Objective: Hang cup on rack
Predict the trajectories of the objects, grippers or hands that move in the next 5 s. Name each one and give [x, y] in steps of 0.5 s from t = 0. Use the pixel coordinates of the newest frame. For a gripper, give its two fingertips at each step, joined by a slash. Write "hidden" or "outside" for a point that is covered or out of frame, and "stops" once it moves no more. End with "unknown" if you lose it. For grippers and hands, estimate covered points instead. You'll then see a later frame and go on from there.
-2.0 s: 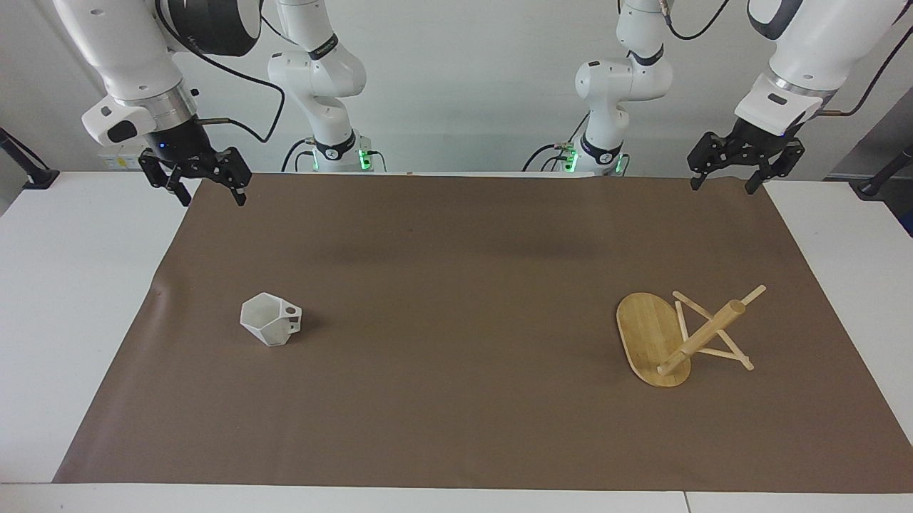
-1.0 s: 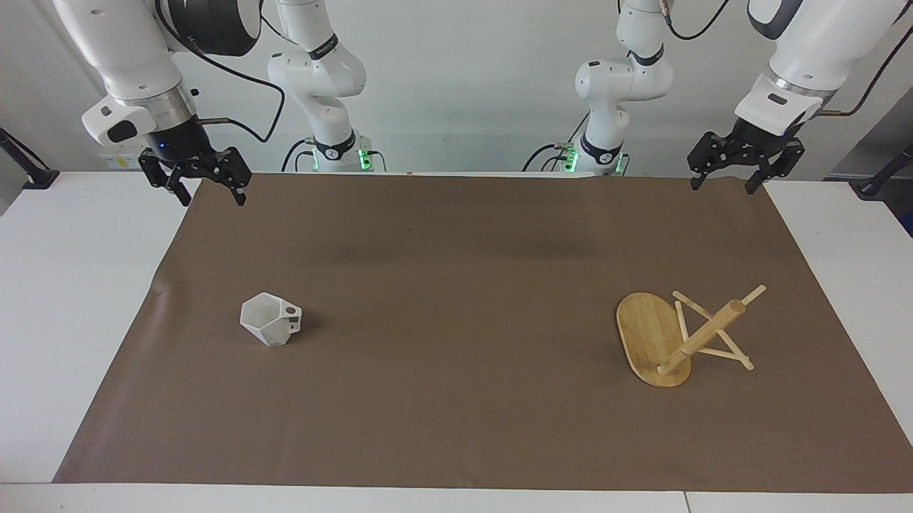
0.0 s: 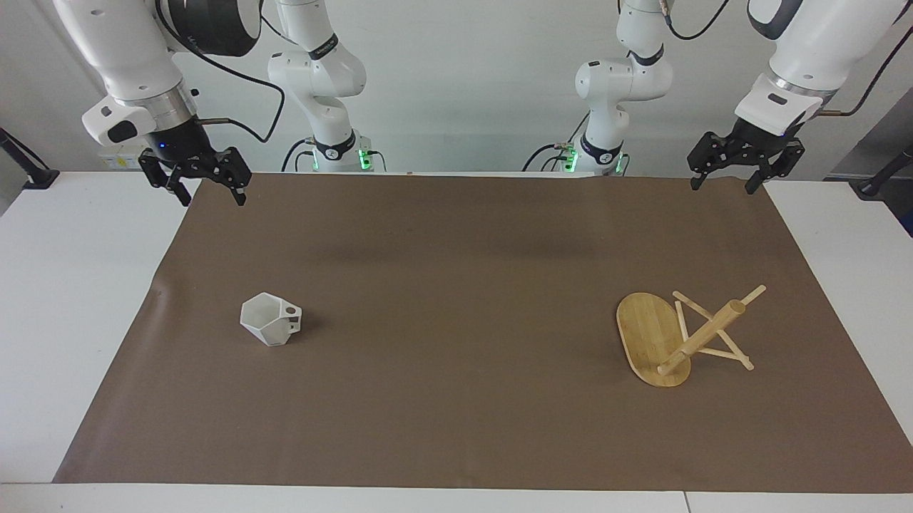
robot's right gripper: [189, 203]/[240, 203] [186, 217]/[237, 216] [188, 244]/[239, 244] [197, 276]/[246, 276] [207, 305]/[252, 306] [215, 317]/[259, 318] [219, 316]/[262, 317] [223, 316]/[265, 317] [226, 317]/[261, 319] [236, 320]/[252, 321] [243, 321]/[245, 321]

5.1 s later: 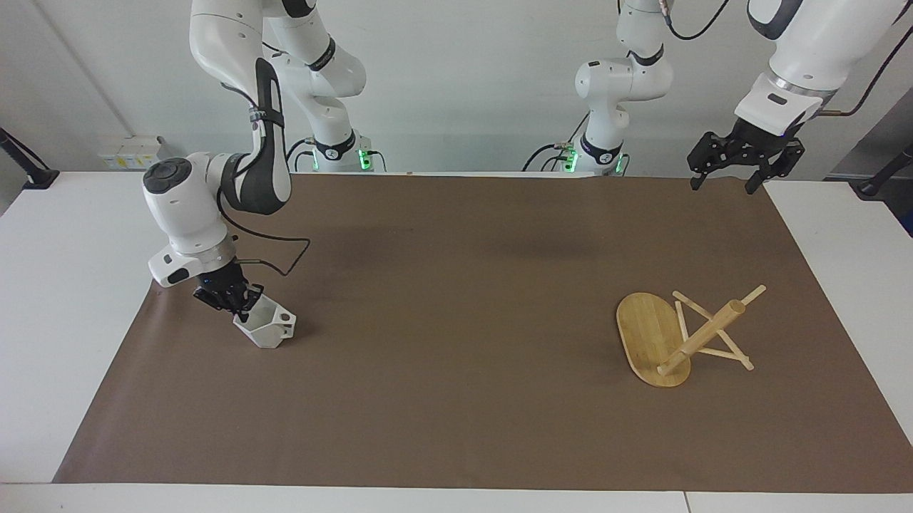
white hexagonal cup: [264, 322] [262, 319] [254, 312] [245, 297] [240, 274] [241, 249] [247, 223] [272, 210] [313, 207] [400, 209] [469, 201]
robot's left gripper: [697, 185]/[749, 188] [697, 185]/[749, 188] [696, 184]/[747, 187] [689, 180]/[738, 181] [667, 166]/[710, 161] [640, 169]/[670, 155] [622, 181]/[634, 155] [606, 209]/[595, 173] [588, 220]/[570, 180] [573, 231]/[551, 190] [554, 228]/[535, 187]
robot's right gripper: [243, 320]/[244, 320] [241, 318]/[243, 318] [231, 312]/[233, 312] [223, 296]/[225, 296] [213, 272]/[215, 272] [213, 246]/[215, 246] [220, 221]/[222, 221] [247, 210]/[249, 210] [285, 209]/[287, 208] [373, 213]/[375, 212] [440, 204]/[442, 204]

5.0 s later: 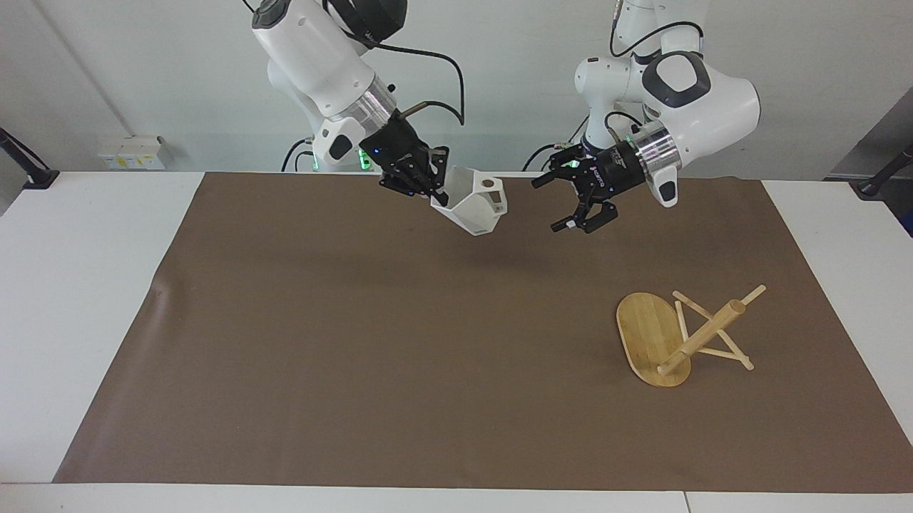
white hexagonal cup: [471, 201] [503, 190] [512, 190] [514, 190] [518, 188] [519, 190] [525, 199] [561, 223] [595, 249] [617, 274] [630, 289]
robot's left gripper: [553, 228]/[535, 187] [531, 221]/[516, 182] [527, 224]/[513, 186] [523, 221]/[512, 191] [528, 220]/[517, 191] [529, 222]/[518, 193] [537, 229]/[527, 200] [573, 247]/[558, 218] [616, 267]/[593, 240] [637, 285]/[608, 262] [645, 297]/[613, 277]
robot's right gripper: [442, 204]/[444, 203] [477, 193]/[479, 192] [487, 192]/[489, 191] [488, 192]/[490, 191] [487, 192]/[496, 189] [469, 196]/[502, 186] [456, 200]/[499, 186] [450, 204]/[492, 190] [428, 214]/[471, 199] [384, 233]/[426, 217] [305, 250]/[350, 244]

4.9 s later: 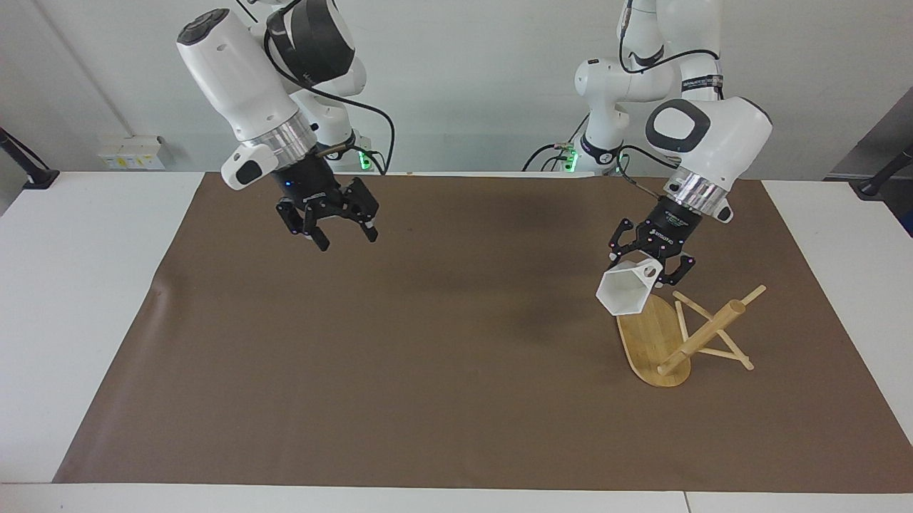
white hexagonal cup: [628, 286] [638, 296] [639, 305] [653, 312] [657, 316] [662, 319] [667, 320] [670, 323] [675, 328] [680, 328] [690, 328]
robot's left gripper: [643, 294]/[611, 274] [653, 303]/[619, 285] [653, 311]/[618, 294] [663, 317]/[627, 302] [664, 319]/[629, 306] [668, 320]/[633, 308] [672, 321]/[637, 310] [674, 322]/[640, 312] [691, 321]/[646, 309] [704, 321]/[660, 310] [722, 316]/[679, 305]
robot's right gripper: [327, 248]/[372, 239] [260, 251]/[304, 247] [218, 251]/[266, 246] [200, 241]/[251, 239] [195, 229]/[246, 228] [189, 219]/[241, 219] [187, 202]/[239, 202] [188, 195]/[240, 195] [189, 194]/[240, 197] [189, 200]/[241, 203] [189, 209]/[240, 212]

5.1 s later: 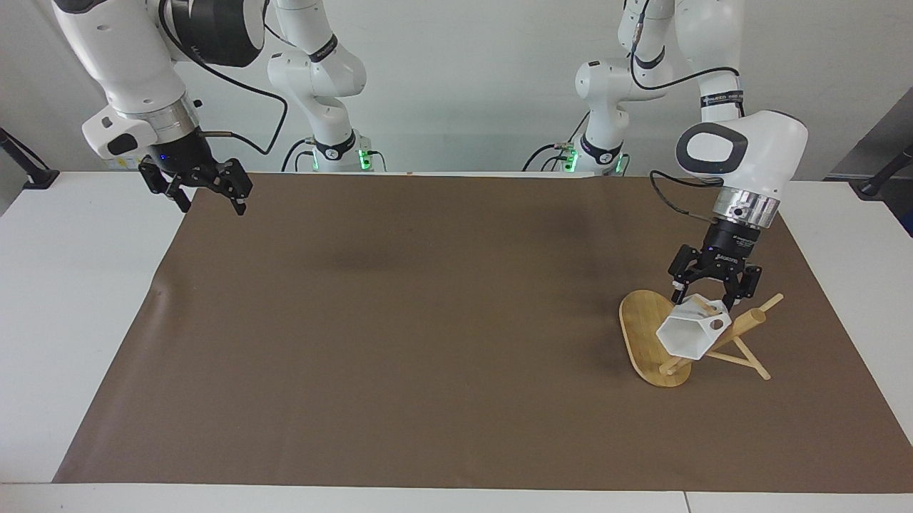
robot's left gripper: [723, 315]/[681, 304] [718, 314]/[674, 303] [697, 314]/[654, 300] [701, 300]/[657, 285] [722, 275]/[675, 258] [733, 269]/[686, 247] [731, 255]/[704, 225] [708, 241]/[725, 222] [704, 219]/[747, 214] [700, 204]/[746, 202] [704, 196]/[753, 194]

